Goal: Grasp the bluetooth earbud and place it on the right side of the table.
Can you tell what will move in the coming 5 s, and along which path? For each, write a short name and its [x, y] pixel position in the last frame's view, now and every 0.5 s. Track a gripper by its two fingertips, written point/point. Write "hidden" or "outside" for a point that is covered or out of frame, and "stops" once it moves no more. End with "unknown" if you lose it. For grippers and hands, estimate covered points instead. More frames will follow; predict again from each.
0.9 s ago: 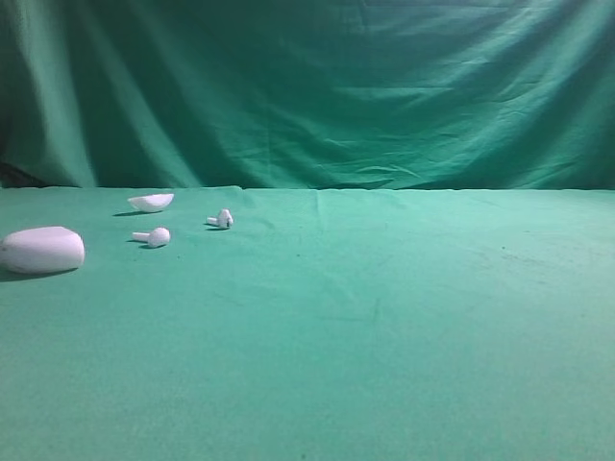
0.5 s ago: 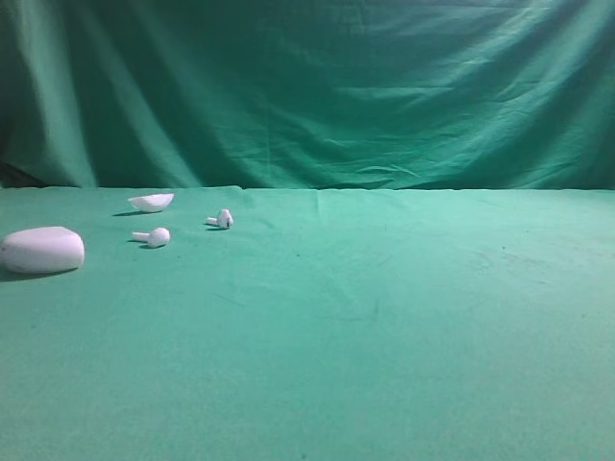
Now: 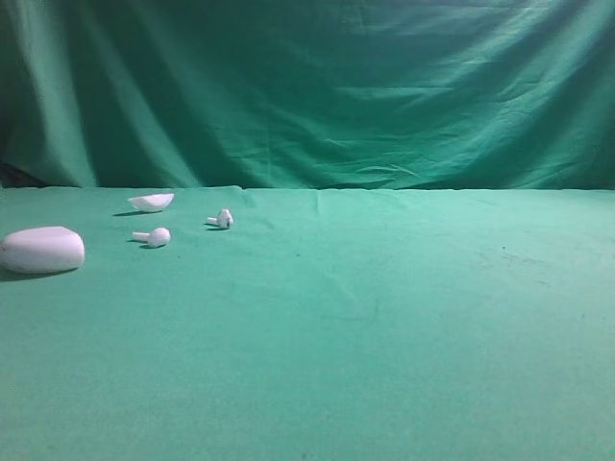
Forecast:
white bluetooth earbud: [221, 219] [221, 219] [221, 219] [221, 219] [221, 219] [221, 219] [221, 219] [222, 215] [251, 129] [471, 100] [607, 170]
black robot gripper: outside outside outside outside outside [199, 190]/[258, 183] [193, 229]/[251, 225] [215, 223]/[230, 220] [245, 132]/[262, 131] [466, 103]/[489, 100] [604, 175]/[613, 171]

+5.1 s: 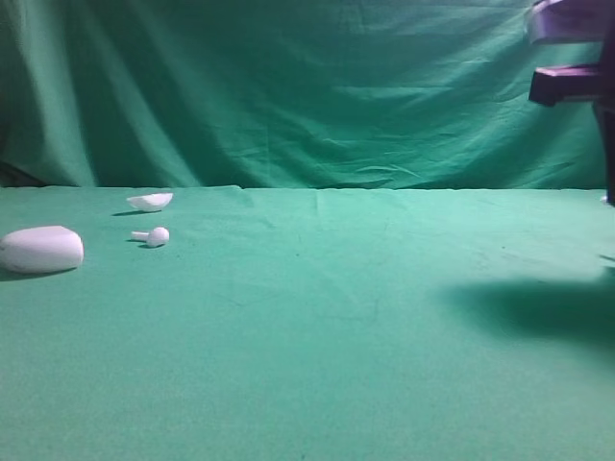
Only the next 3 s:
white bluetooth earbud: [613, 198] [601, 228] [595, 243] stops
black robot gripper: [612, 205]/[613, 201] [594, 238]/[606, 232] [578, 246]/[613, 241] outside outside outside outside

